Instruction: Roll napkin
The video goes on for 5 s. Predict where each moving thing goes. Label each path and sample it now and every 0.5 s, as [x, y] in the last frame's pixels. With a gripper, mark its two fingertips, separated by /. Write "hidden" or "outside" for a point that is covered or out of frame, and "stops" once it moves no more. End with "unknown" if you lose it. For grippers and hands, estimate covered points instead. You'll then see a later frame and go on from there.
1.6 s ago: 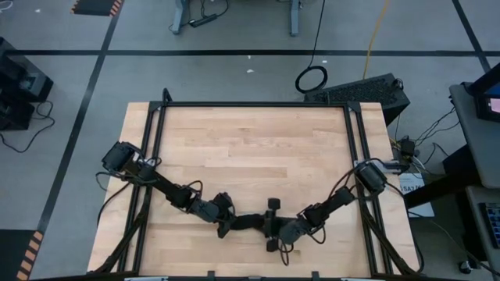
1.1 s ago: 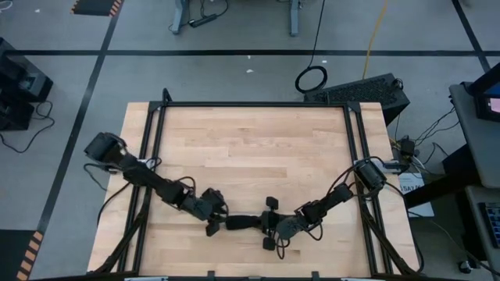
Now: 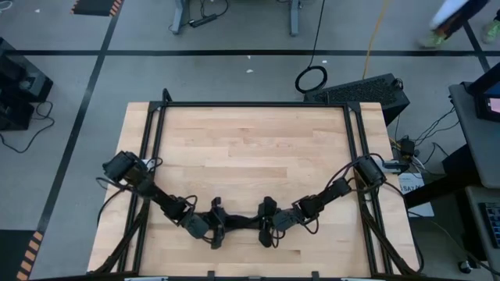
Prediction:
robot's left gripper: [237, 220]/[237, 229] [238, 226]/[238, 229] [239, 227]/[239, 229] [240, 227]/[240, 229] [240, 228]/[240, 230] [239, 219]/[239, 228] [239, 226]/[239, 234] [239, 230]/[238, 237] [239, 230]/[238, 238] [226, 250]/[224, 257] [232, 246]/[230, 253]
robot's right gripper: [250, 227]/[250, 225] [249, 229]/[250, 225] [249, 233]/[249, 224] [245, 227]/[245, 227] [246, 227]/[246, 227] [246, 227]/[246, 227] [247, 229]/[247, 229] [246, 230]/[246, 230] [245, 229]/[245, 229] [259, 249]/[259, 249] [256, 243]/[256, 243]

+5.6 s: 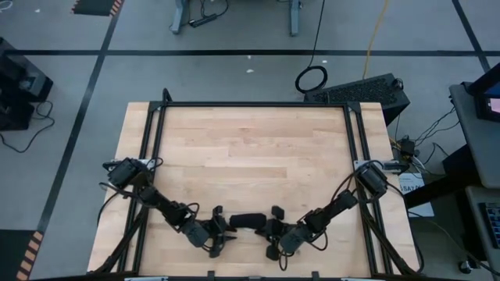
black napkin: [248, 221] [247, 208] stops
robot's left gripper: [237, 231]/[236, 238] [238, 216]/[239, 222] [236, 225]/[235, 232] [225, 190]/[224, 198] [230, 161]/[230, 164] [234, 164]/[234, 165] [219, 165]/[219, 166] [211, 164]/[211, 164] [207, 164]/[207, 164] [204, 163]/[204, 164] [202, 162]/[202, 162]
robot's right gripper: [255, 230]/[255, 230] [252, 215]/[252, 215] [254, 215]/[254, 215] [280, 197]/[280, 197] [306, 177]/[306, 177] [308, 177]/[308, 177] [307, 173]/[307, 173] [306, 164]/[306, 164] [305, 161]/[305, 161] [307, 157]/[307, 157] [310, 163]/[310, 163]

